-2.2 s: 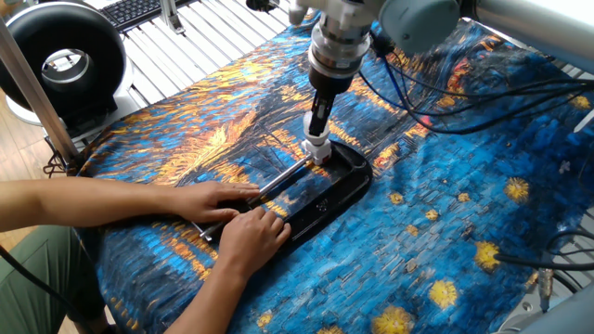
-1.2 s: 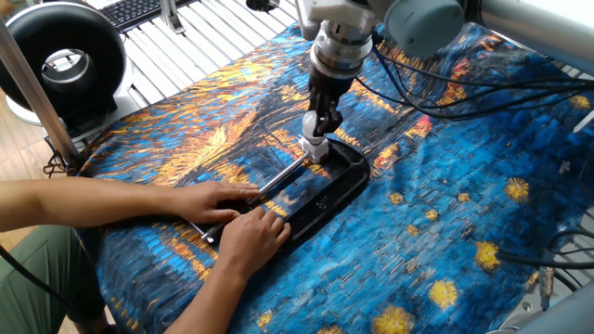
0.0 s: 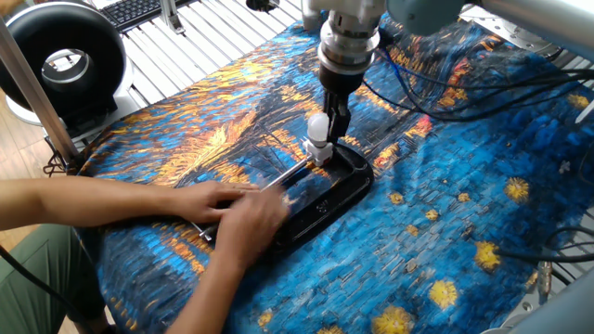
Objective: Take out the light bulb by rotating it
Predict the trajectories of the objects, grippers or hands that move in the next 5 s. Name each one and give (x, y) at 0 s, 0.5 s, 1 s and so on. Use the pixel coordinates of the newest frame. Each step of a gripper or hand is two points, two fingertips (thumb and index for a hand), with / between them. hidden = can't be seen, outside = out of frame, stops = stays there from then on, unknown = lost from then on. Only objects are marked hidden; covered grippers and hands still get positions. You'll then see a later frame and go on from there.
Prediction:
hand on the right: (236, 206)/(271, 186) (270, 163)/(299, 136) (234, 214)/(257, 199) stops
gripper: (330, 141)/(326, 115) (326, 141)/(337, 121) (319, 138)/(335, 122) (317, 136)/(334, 121) (317, 137)/(334, 123) (318, 139)/(334, 127) (320, 138)/(333, 128) (322, 134)/(332, 127) (325, 131)/(328, 128) (320, 129)/(323, 126) (321, 126)/(321, 126)

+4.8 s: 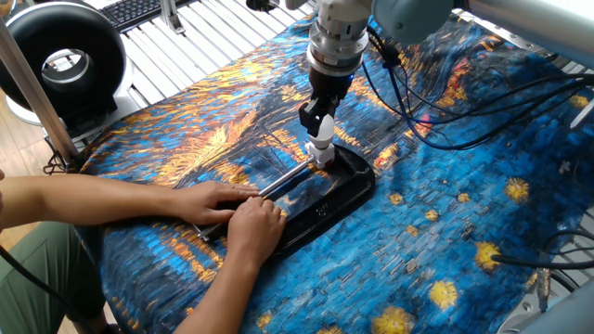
gripper: (322, 126)/(323, 126) (319, 125)/(320, 125) (316, 126)/(316, 126) (316, 126)/(315, 123) (327, 133)/(314, 107) (335, 131)/(319, 103) (332, 139)/(337, 118) (320, 140)/(334, 125) (315, 138)/(330, 124) (314, 137)/(329, 125) (317, 133)/(324, 128)

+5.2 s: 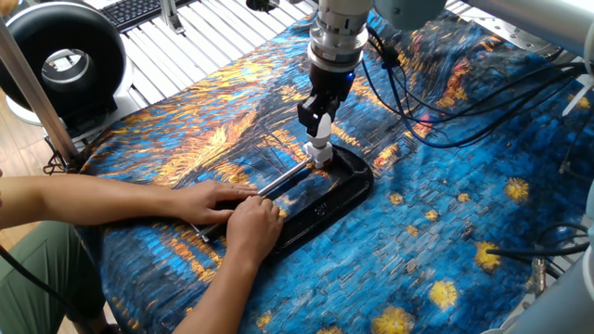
white light bulb: (319, 129) (315, 126) (314, 125) (312, 124) (312, 123) (311, 123) (310, 123) (307, 121) (303, 119) (306, 120) (311, 121)
white bulb socket: (318, 154) (315, 150) (314, 149) (313, 147) (313, 147) (313, 147) (312, 146) stops
gripper: (318, 128)/(319, 127) (316, 123)/(316, 123) (317, 121)/(317, 121) (316, 119)/(316, 119) (316, 120)/(316, 120) (314, 121)/(314, 120) (313, 121)/(313, 121) (308, 121)/(308, 121) (303, 121)/(303, 121) (318, 131)/(308, 103) (325, 131)/(320, 108)

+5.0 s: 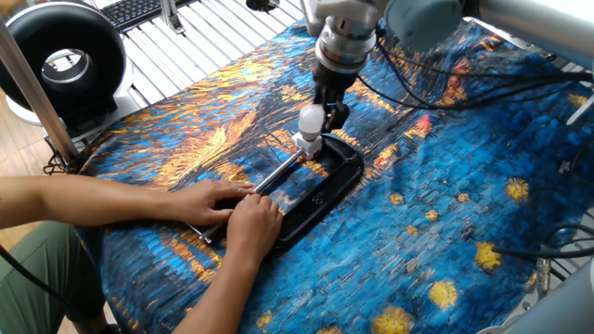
hand on the right: (236, 211)/(256, 194) (264, 155)/(290, 131) (270, 145)/(297, 119) (254, 175)/(279, 152) (239, 205)/(262, 185) (236, 212)/(259, 192) stops
gripper: (324, 130)/(317, 107) (328, 134)/(335, 114) (324, 136)/(337, 120) (319, 135)/(335, 120) (315, 135)/(331, 121) (312, 134)/(328, 122) (307, 135)/(327, 119) (307, 134)/(326, 120) (309, 133)/(324, 122) (312, 131)/(322, 124) (314, 128)/(318, 125)

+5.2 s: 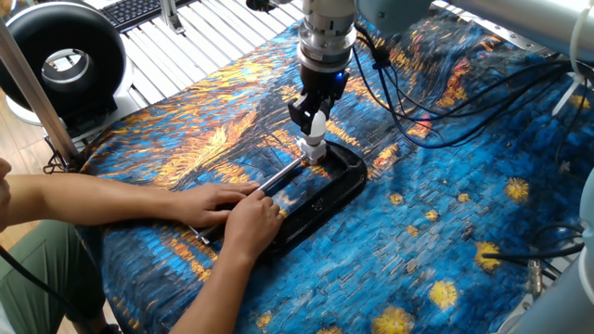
gripper: (314, 126)/(317, 124) (311, 123)/(312, 122) (310, 122)/(310, 121) (312, 122)/(312, 122) (315, 122)/(315, 122) (317, 122)/(317, 121) (318, 119)/(318, 119) (316, 117)/(316, 117) (321, 125)/(310, 103) (326, 127)/(311, 99) (325, 135)/(327, 114)

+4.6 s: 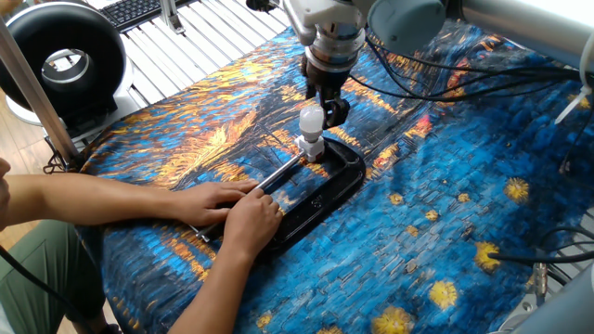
gripper: (326, 127)/(311, 99) (325, 135)/(327, 114) (313, 138)/(328, 122) (307, 137)/(324, 123) (306, 135)/(324, 121) (304, 134)/(321, 122) (308, 131)/(317, 125) (306, 127)/(311, 124) (303, 128)/(308, 124) (310, 125)/(311, 123) (311, 123)/(312, 122)

